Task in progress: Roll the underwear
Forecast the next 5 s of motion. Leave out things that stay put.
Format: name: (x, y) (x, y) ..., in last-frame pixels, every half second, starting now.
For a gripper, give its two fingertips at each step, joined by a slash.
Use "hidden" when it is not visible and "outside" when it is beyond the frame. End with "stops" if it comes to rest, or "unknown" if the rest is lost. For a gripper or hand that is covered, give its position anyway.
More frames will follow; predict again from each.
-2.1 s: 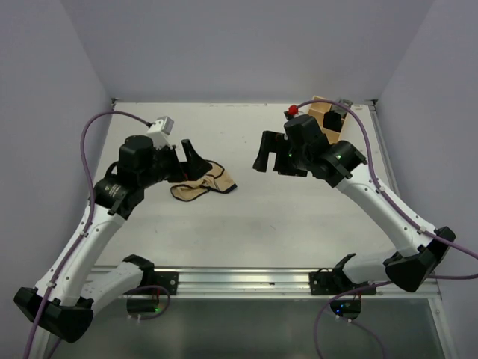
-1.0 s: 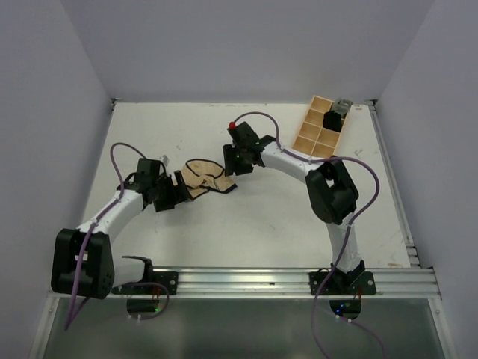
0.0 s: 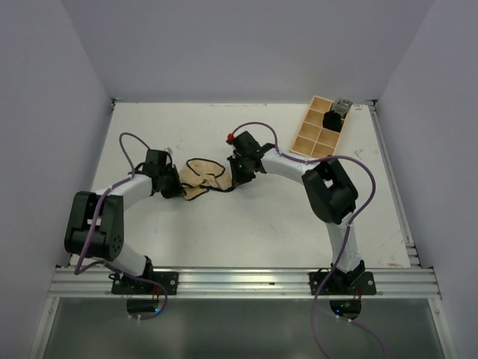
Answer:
beige underwear with dark trim: (205, 179) (211, 179) (221, 187) (220, 185) (220, 185) (223, 174) (231, 165) (238, 169) (237, 164) (240, 197) (246, 204)
robot's left gripper: (185, 193)/(185, 193) (180, 173)/(180, 173) (177, 178)/(192, 176) (189, 206)/(206, 203) (199, 211)/(214, 205) (210, 203)/(210, 203) (196, 163)/(196, 163) (201, 169)/(201, 169) (202, 168)/(202, 168) (196, 228)/(199, 226) (186, 201)/(200, 195)
robot's right gripper: (234, 185)/(234, 185) (252, 164)/(252, 164) (260, 185)/(260, 185) (253, 176)/(253, 176) (254, 180)/(254, 180) (254, 180)/(254, 180) (275, 146)/(275, 146) (269, 143)/(269, 143) (273, 151)/(273, 151) (285, 209)/(287, 209) (285, 197)/(295, 199)

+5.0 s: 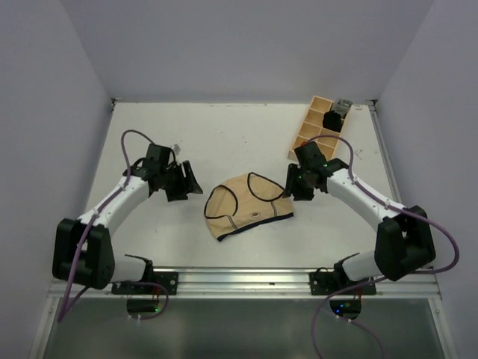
robot's left gripper: (188, 197)/(202, 192) (202, 184)/(213, 180) (210, 179)/(218, 177) (219, 183)/(227, 182) (219, 191)/(219, 191) (196, 189)/(210, 187) (213, 227)/(226, 227) (227, 244)/(241, 244) (232, 244)/(239, 244) (229, 245)/(235, 245) (227, 245)/(231, 245)
robot's right gripper: (284, 196)/(294, 199) (285, 200)/(293, 201) (286, 195)/(297, 195) (282, 190)/(291, 191) (282, 194)/(290, 195) (282, 185)/(290, 187) (282, 189)/(290, 190) (279, 187)/(287, 188) (279, 185)/(286, 186) (276, 183)/(282, 183) (278, 187)/(279, 187)

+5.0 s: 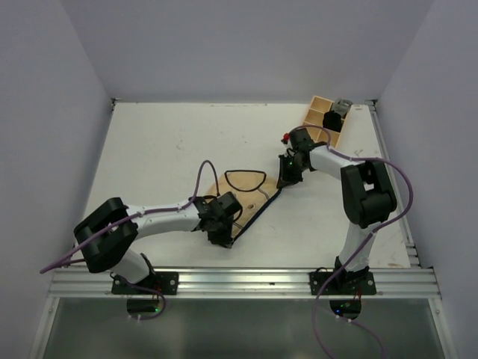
beige underwear with dark trim: (240, 203) (240, 197) (240, 197) (240, 197) (240, 197) (239, 197) (238, 196) (238, 196) (237, 196) (232, 201) (223, 204)
robot's left gripper: (227, 245)/(230, 245) (223, 247)/(227, 247) (195, 178)/(205, 174) (201, 186)/(210, 182) (203, 191)/(211, 188) (204, 193)/(209, 191) (205, 192)/(205, 192) (205, 191)/(205, 190) (205, 192)/(205, 192) (199, 195)/(199, 195) (189, 204)/(189, 204)
robot's right gripper: (278, 186)/(279, 186) (276, 174)/(277, 174) (268, 177)/(274, 177) (244, 210)/(250, 206) (230, 231)/(236, 225) (233, 240)/(239, 233) (237, 239)/(243, 233) (233, 235)/(238, 229) (230, 237)/(235, 230) (232, 235)/(232, 235) (227, 240)/(227, 240)

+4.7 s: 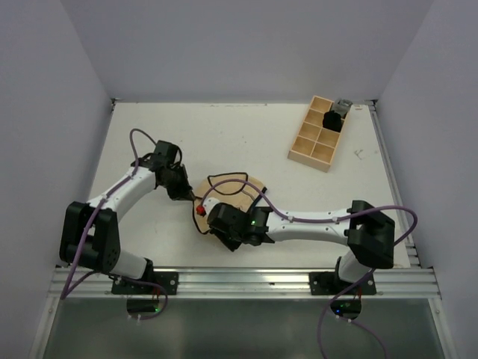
beige underwear with dark trim: (226, 206) (220, 203) (225, 193) (229, 189) (234, 188) (236, 186) (238, 184) (235, 181) (235, 179) (235, 181) (236, 190)
robot's left gripper: (194, 198)/(194, 198) (189, 194)/(190, 193) (195, 176)/(197, 174) (199, 156)/(207, 150) (192, 166)/(201, 162) (191, 180)/(201, 176) (198, 183)/(205, 181) (200, 170)/(202, 169) (206, 159)/(214, 157) (212, 187)/(219, 186) (207, 198)/(214, 196)
robot's right gripper: (226, 241)/(226, 241) (220, 228)/(220, 228) (234, 197)/(234, 197) (248, 188)/(248, 188) (260, 189)/(260, 189) (264, 181)/(273, 180) (263, 184)/(273, 182) (263, 189)/(272, 188) (258, 165)/(264, 165) (262, 185)/(264, 184) (258, 202)/(264, 202)

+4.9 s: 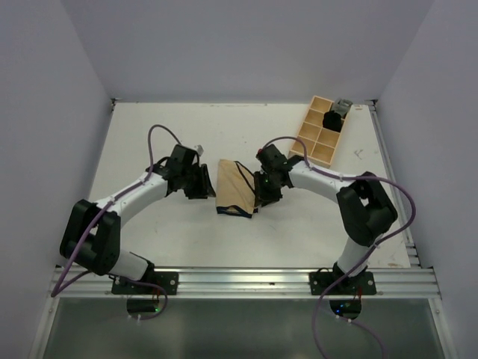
robot's right gripper: (256, 204)/(262, 204) (255, 192)/(261, 193) (252, 193)/(258, 195) (252, 197)/(258, 198) (253, 195)/(253, 195) (253, 194)/(257, 195) (253, 197)/(257, 197) (256, 196)/(257, 196) (256, 188)/(257, 188) (260, 186)/(261, 186) (263, 187)/(269, 186)

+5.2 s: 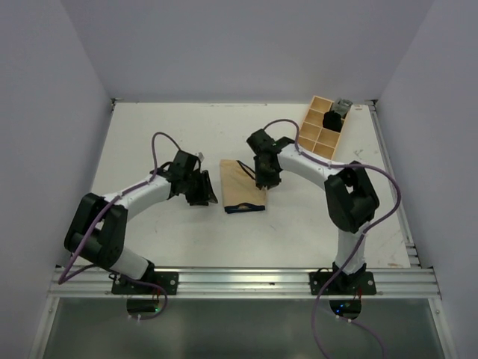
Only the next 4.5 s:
robot's left gripper: (208, 203)/(216, 201) (213, 202)/(221, 199) (213, 204)/(221, 201) (216, 203)/(224, 200) (221, 206)/(230, 203) (224, 207)/(231, 204) (228, 207)/(228, 207) (223, 206)/(223, 206) (211, 202)/(218, 200) (208, 201)/(215, 200)
robot's right gripper: (261, 188)/(267, 188) (242, 195)/(247, 196) (247, 205)/(252, 205) (251, 205)/(256, 205) (257, 198)/(265, 199) (264, 201)/(272, 202) (269, 207)/(270, 207) (265, 207)/(271, 208) (258, 194)/(266, 196) (256, 195)/(263, 196)

